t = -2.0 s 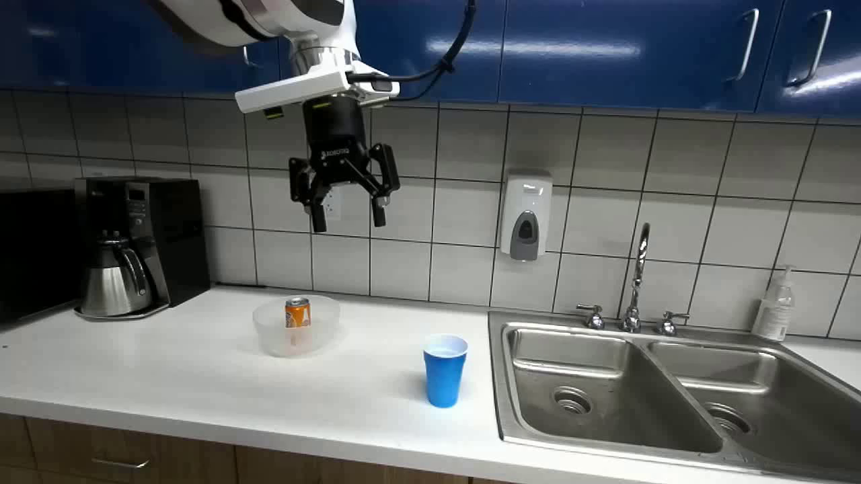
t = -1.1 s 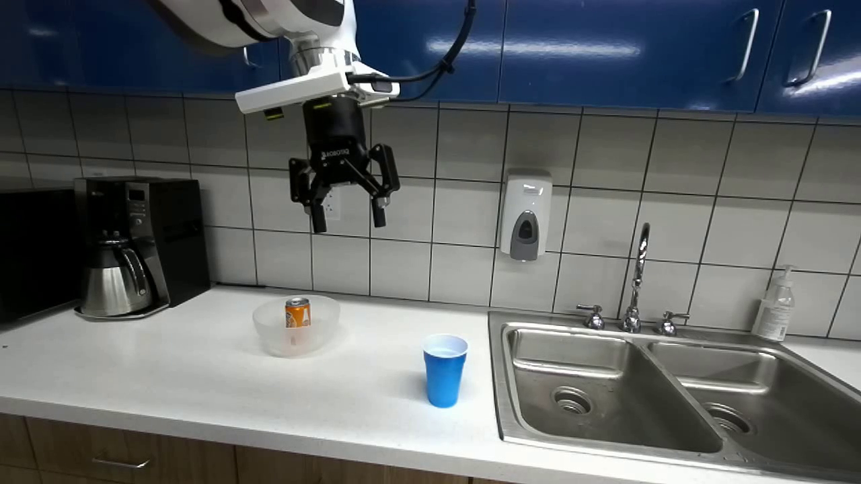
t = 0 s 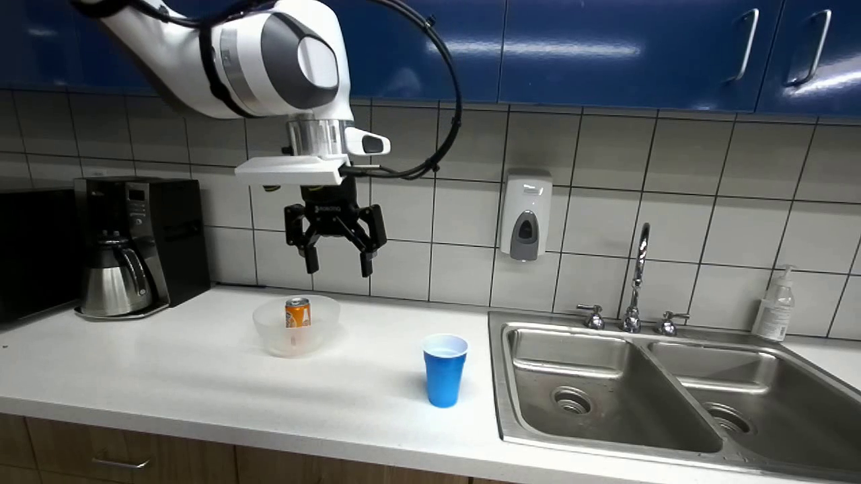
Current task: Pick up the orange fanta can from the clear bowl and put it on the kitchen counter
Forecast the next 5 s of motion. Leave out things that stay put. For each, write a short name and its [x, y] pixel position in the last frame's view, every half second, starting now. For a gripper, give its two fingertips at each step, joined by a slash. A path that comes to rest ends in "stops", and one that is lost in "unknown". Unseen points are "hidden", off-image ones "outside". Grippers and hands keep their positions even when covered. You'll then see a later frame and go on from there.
gripper: [367, 276]/[316, 274] [352, 296]/[304, 291] [338, 310]/[292, 304] [333, 312]/[287, 308] [328, 317]/[283, 314] [329, 314]/[287, 313] [326, 312]/[285, 312] [323, 313]/[283, 312] [318, 316]/[279, 315] stops

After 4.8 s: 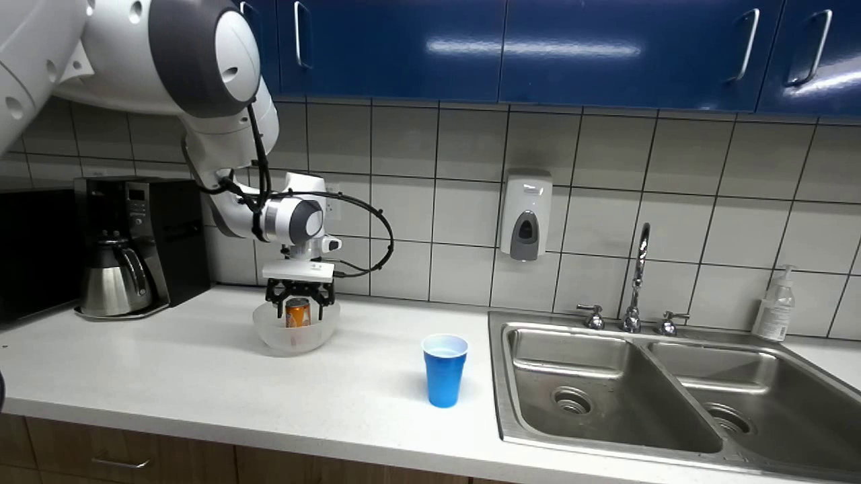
orange Fanta can: [299, 323] [299, 323] [301, 322] [302, 312] [303, 299] [304, 285] [303, 274] [306, 268] [315, 268] [328, 278] [337, 298]
gripper: [319, 318]/[282, 317] [318, 320]/[282, 319] [314, 320]/[289, 320] [314, 319]/[290, 319] [316, 307]/[292, 307] [317, 285]/[293, 285] [316, 271]/[291, 272] [320, 267]/[295, 268] [329, 266]/[302, 266] [346, 276]/[318, 276] [353, 299]/[323, 299]

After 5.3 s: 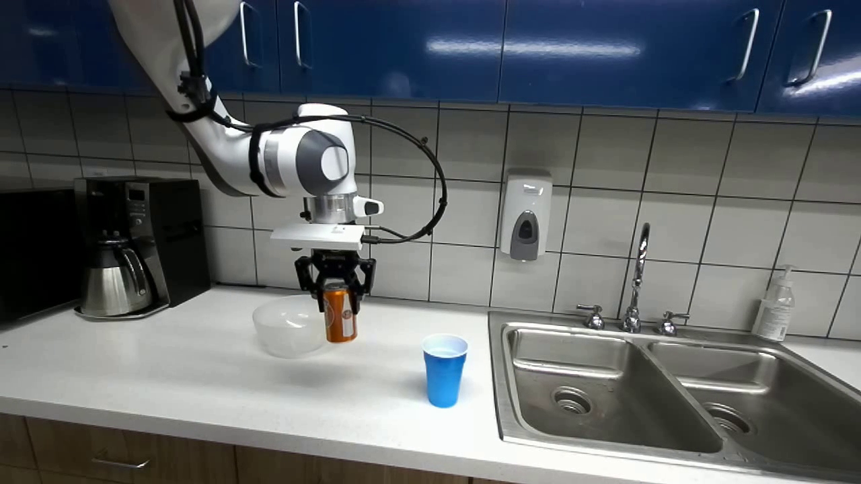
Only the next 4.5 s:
orange Fanta can: [339, 312] [342, 328] [347, 346] [351, 362] [352, 375] [353, 380] [354, 384] stops
gripper: [356, 312]/[325, 312] [358, 330]/[328, 328] [363, 348]/[333, 345] [368, 364]/[338, 360] [369, 376]/[338, 372] [369, 384]/[338, 380] [377, 378]/[331, 373] [377, 351]/[331, 348] [365, 326]/[318, 322] [324, 313]/[272, 306]

